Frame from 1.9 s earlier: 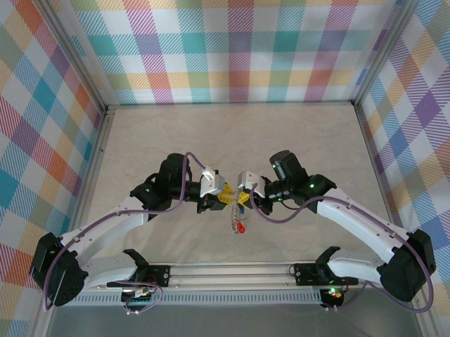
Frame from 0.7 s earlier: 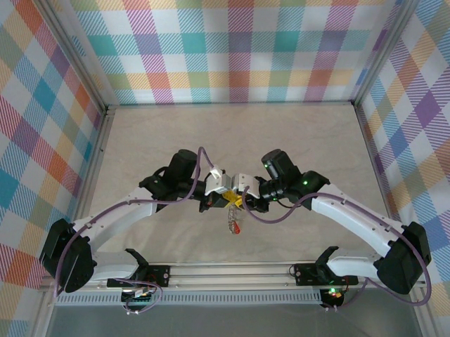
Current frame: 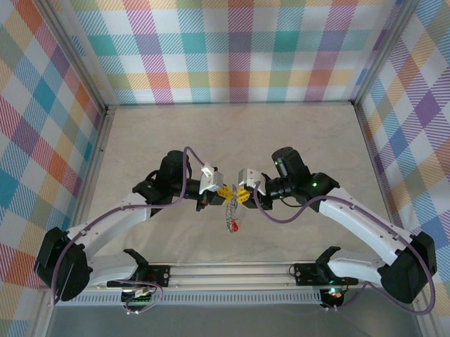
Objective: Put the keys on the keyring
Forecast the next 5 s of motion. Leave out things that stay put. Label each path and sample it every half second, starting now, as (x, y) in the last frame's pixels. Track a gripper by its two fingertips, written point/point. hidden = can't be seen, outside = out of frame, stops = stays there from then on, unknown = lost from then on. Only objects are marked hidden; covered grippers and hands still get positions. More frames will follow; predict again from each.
key with red tag: (235, 225) (233, 223) (225, 219) (234, 223) (239, 227) (238, 225) (233, 224) (234, 225) (236, 225) (233, 228) (230, 230)

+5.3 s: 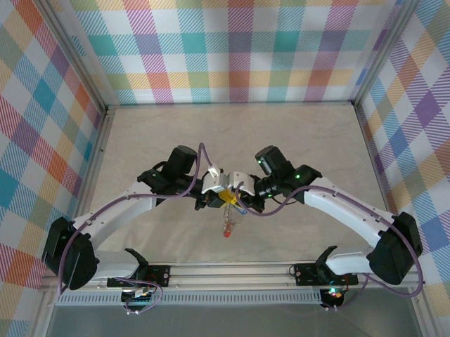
key with red tag: (228, 231) (231, 226) (231, 223) (227, 220) (224, 216) (230, 214) (231, 216) (231, 219) stops
key with blue tag: (240, 209) (235, 203) (234, 203) (233, 202) (232, 202) (236, 205) (238, 208) hidden hidden hidden hidden
robot's left gripper: (231, 199)/(231, 201) (228, 199)/(228, 199) (229, 195)/(229, 195) (230, 194)/(230, 194) (232, 191)/(232, 191) (231, 191)/(231, 196) (234, 201)/(233, 203) (234, 203)/(234, 203) (235, 199)/(235, 199) (235, 197)/(235, 197) (234, 195)/(234, 195)
robot's right gripper: (232, 202)/(232, 202) (234, 200)/(234, 196) (235, 202)/(235, 197) (233, 201)/(233, 198) (231, 197)/(232, 195) (234, 201)/(234, 200) (237, 205)/(237, 205) (238, 204)/(238, 198) (242, 203)/(242, 197) (237, 201)/(237, 197) (234, 199)/(234, 194)

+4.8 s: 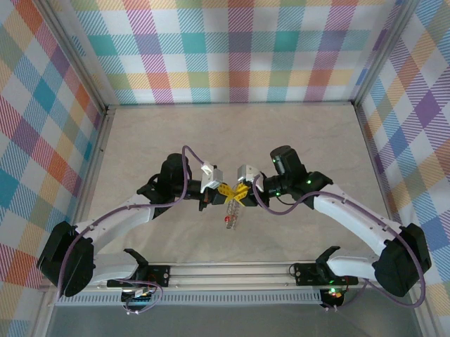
robot's right gripper: (235, 199)/(235, 195) (236, 198)/(236, 191) (239, 196)/(239, 193) (237, 202)/(236, 196) (238, 209)/(238, 201) (233, 203)/(234, 198) (234, 200)/(236, 194) (234, 200)/(236, 196) (237, 197)/(237, 196) (241, 200)/(241, 200) (241, 197)/(241, 196)

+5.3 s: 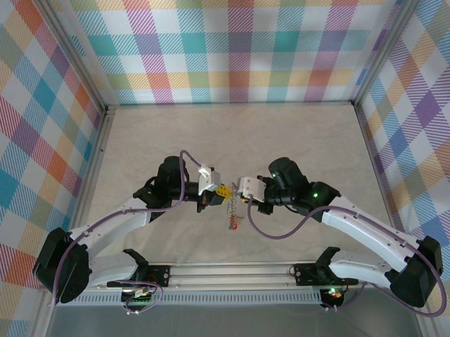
metal disc with small keyrings: (233, 206) (232, 208) (236, 202) (241, 187) (245, 179) (229, 180) (208, 182) (219, 186) (239, 187) (259, 187) (264, 187)
key with red tag: (235, 224) (235, 225) (237, 218) (238, 202) (243, 191) (236, 195) (204, 191) (204, 192) (217, 192) (232, 190) (236, 190)
key with blue tag: (238, 194) hidden hidden hidden hidden hidden hidden hidden hidden (291, 183) (291, 183)
robot's left gripper: (231, 195)/(231, 195) (231, 198)/(231, 198) (232, 195)/(232, 196) (224, 193)/(226, 202) (194, 176)/(209, 190) (163, 174)/(188, 181) (138, 176)/(165, 174) (141, 185)/(166, 179) (139, 188)/(163, 180) (138, 183)/(164, 177) (140, 171)/(167, 168)
robot's right gripper: (243, 196)/(243, 196) (247, 196)/(247, 195) (247, 188)/(247, 188) (250, 166)/(250, 166) (254, 155)/(254, 155) (237, 158)/(237, 158) (210, 165)/(210, 165) (227, 165)/(227, 165) (260, 173)/(260, 173) (295, 185)/(297, 181) (300, 177)/(311, 170)

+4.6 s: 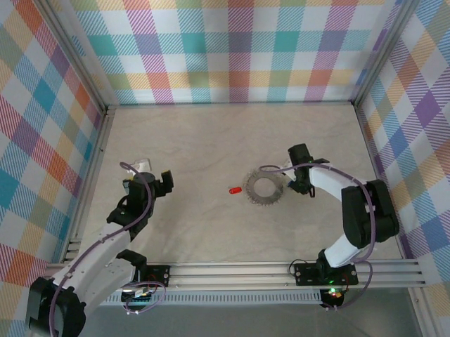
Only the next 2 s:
robot's left gripper: (136, 177)/(163, 172) (143, 171)/(170, 170) stops
robot's right gripper: (302, 186)/(306, 181) (294, 171)/(316, 160) (293, 180)/(318, 174) (299, 169)/(323, 169) (301, 159)/(325, 161)

